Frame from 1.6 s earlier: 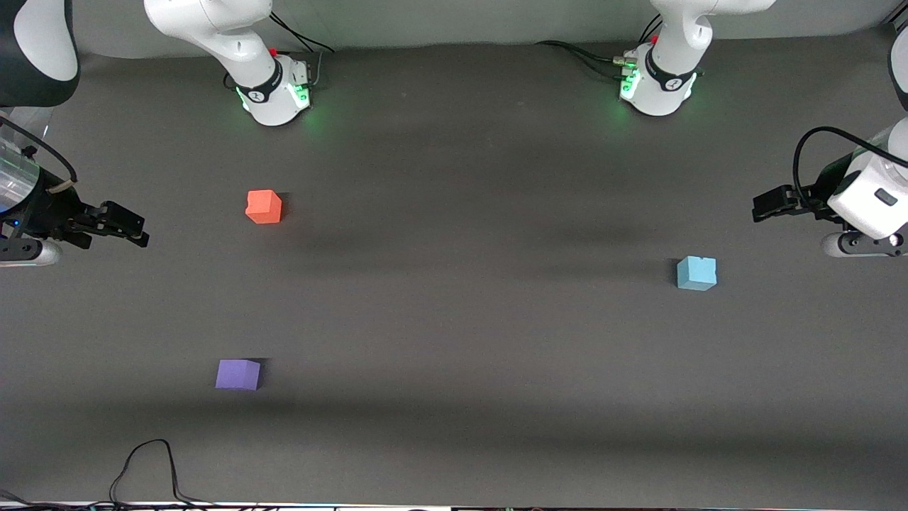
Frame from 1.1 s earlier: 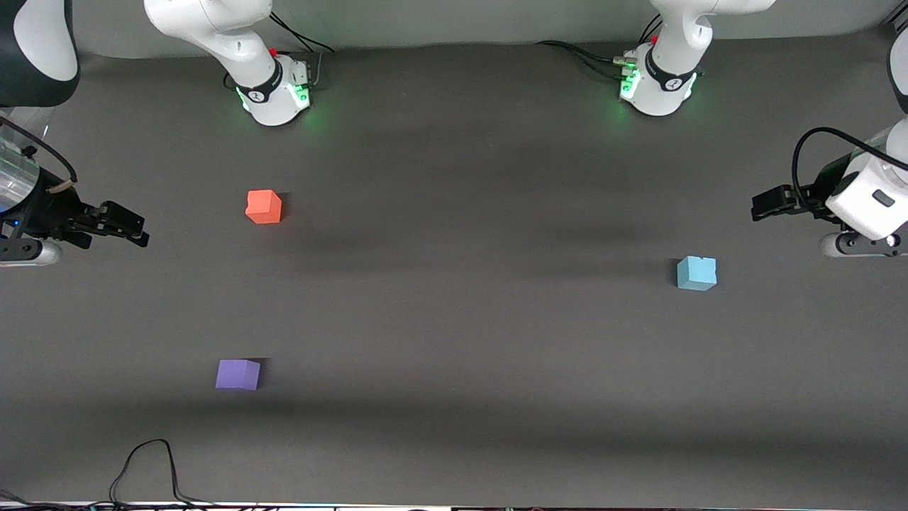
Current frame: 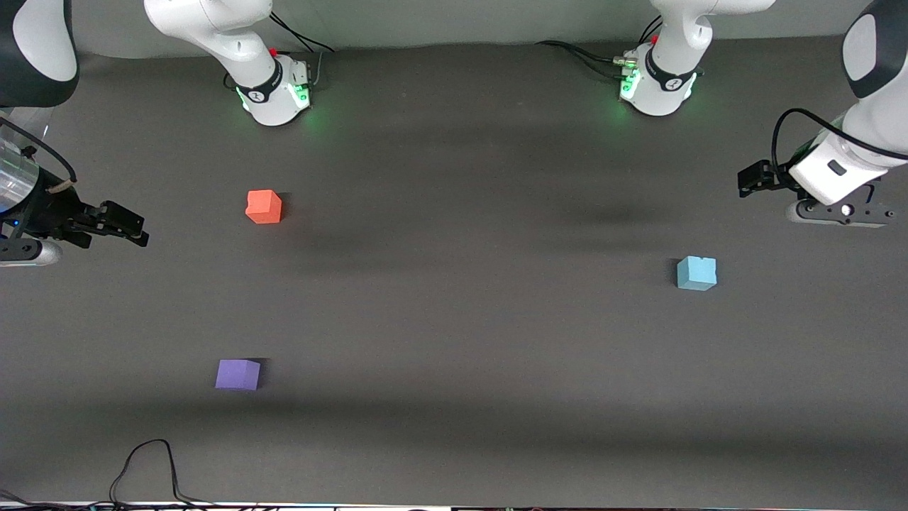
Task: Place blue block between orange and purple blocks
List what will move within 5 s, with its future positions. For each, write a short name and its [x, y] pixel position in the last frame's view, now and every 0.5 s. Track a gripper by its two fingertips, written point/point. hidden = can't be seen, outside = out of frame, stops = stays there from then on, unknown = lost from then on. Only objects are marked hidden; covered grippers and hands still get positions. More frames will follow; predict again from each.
light blue block: [697, 273] [697, 273] [697, 273] [697, 273] [697, 273] [696, 274] [695, 277] [723, 263] [610, 239] [544, 237] [483, 236]
robot's left gripper: [744, 192]/[797, 195] [718, 214]/[767, 218] [687, 243]/[729, 247] [677, 259]/[717, 263] [676, 264]/[715, 268] [676, 266]/[713, 270] [684, 271]/[708, 273] [710, 258]/[738, 257] [602, 233]/[631, 229] [465, 225]/[492, 220] [431, 227]/[454, 223]

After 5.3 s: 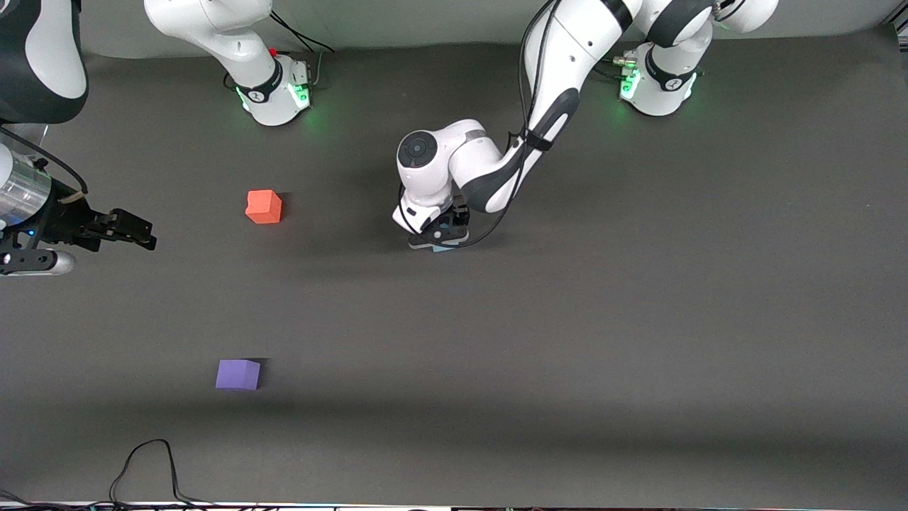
light blue block: [444, 236] [444, 236] [444, 236] [444, 236] hidden hidden hidden [383, 261] [274, 279] [262, 282] [258, 282]
robot's left gripper: [432, 232]/[454, 229] [428, 243]/[465, 237] [499, 256]/[543, 249] [672, 269]/[722, 263] [752, 235]/[805, 232] [758, 224]/[813, 219] stops
robot's right gripper: [101, 247]/[153, 245] [177, 249]/[226, 243] [283, 259]/[330, 252] [409, 245]/[449, 239] [424, 246]/[460, 239] [422, 245]/[457, 238] [430, 243]/[451, 239] [369, 269]/[394, 269] [254, 283]/[280, 283] [228, 283]/[251, 282] [245, 286]/[265, 285]

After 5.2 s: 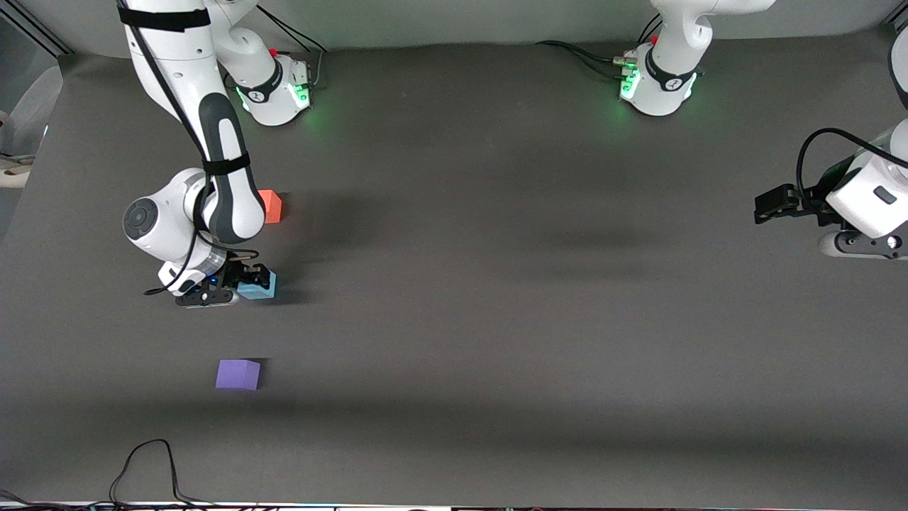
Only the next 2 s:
robot's right gripper: [244, 287]/[266, 286] [236, 291]/[271, 288] [215, 301]/[251, 294] [190, 292]/[235, 283] [114, 268]/[163, 258]

